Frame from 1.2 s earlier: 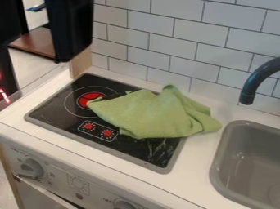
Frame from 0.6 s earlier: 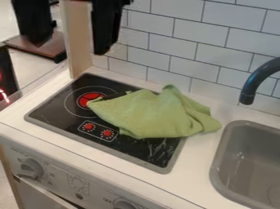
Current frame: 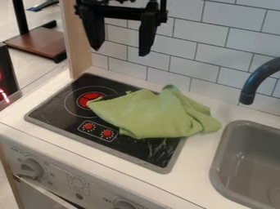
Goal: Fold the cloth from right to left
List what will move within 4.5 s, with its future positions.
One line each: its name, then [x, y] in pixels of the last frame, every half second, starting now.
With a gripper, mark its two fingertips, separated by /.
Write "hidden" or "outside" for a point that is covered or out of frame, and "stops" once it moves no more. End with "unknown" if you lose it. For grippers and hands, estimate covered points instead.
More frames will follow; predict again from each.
green cloth: [154, 113] [155, 114] [156, 115] [157, 115] [136, 103] [107, 92] [97, 91] [93, 89] stops
black robot gripper: [96, 50]/[143, 56] [123, 80]/[162, 84] [131, 100]/[167, 104] [139, 120]/[171, 124] [117, 108]/[148, 111] [83, 96]/[114, 97] [71, 95]/[102, 95] [65, 88]/[97, 87] [64, 68]/[98, 67] [66, 46]/[101, 44]

